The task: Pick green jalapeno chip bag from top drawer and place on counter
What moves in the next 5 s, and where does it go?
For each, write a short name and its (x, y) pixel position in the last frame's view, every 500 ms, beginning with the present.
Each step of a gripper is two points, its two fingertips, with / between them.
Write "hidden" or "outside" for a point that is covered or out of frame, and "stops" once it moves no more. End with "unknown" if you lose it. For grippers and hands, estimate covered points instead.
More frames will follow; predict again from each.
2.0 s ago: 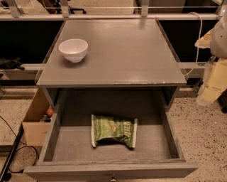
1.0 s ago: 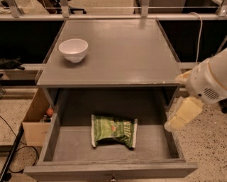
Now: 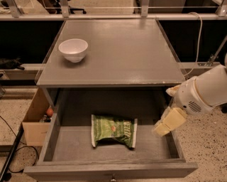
robot gripper: (155, 133)/(167, 91) (140, 135)/(157, 99) (125, 138)/(146, 107) (122, 139)/(143, 109) (112, 141)/(133, 111) (108, 144)/(129, 114) (104, 146)/(125, 117) (106, 141)/(121, 120) (107, 137)/(117, 123) (110, 133)/(115, 126) (110, 132)/(115, 126)

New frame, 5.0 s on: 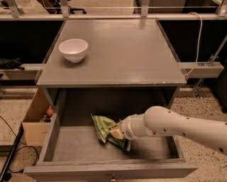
green jalapeno chip bag: (112, 132) (115, 130) (118, 129) (127, 117) (135, 99) (138, 92) (142, 70) (142, 51) (134, 49) (126, 53) (126, 61)
robot gripper: (110, 132)/(115, 126) (114, 131)/(119, 125) (118, 129)/(123, 123) (127, 117)/(132, 109) (134, 98)/(141, 89) (136, 91)/(143, 82) (140, 70)/(148, 61) (142, 52)/(148, 44) (133, 50)/(139, 42) (126, 54)/(131, 47) (125, 61)/(131, 54)

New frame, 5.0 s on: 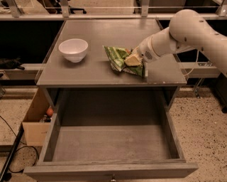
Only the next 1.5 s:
robot gripper: (125, 61)/(131, 54) (125, 61)/(131, 54) (123, 68)/(134, 49) (121, 74)/(137, 45)

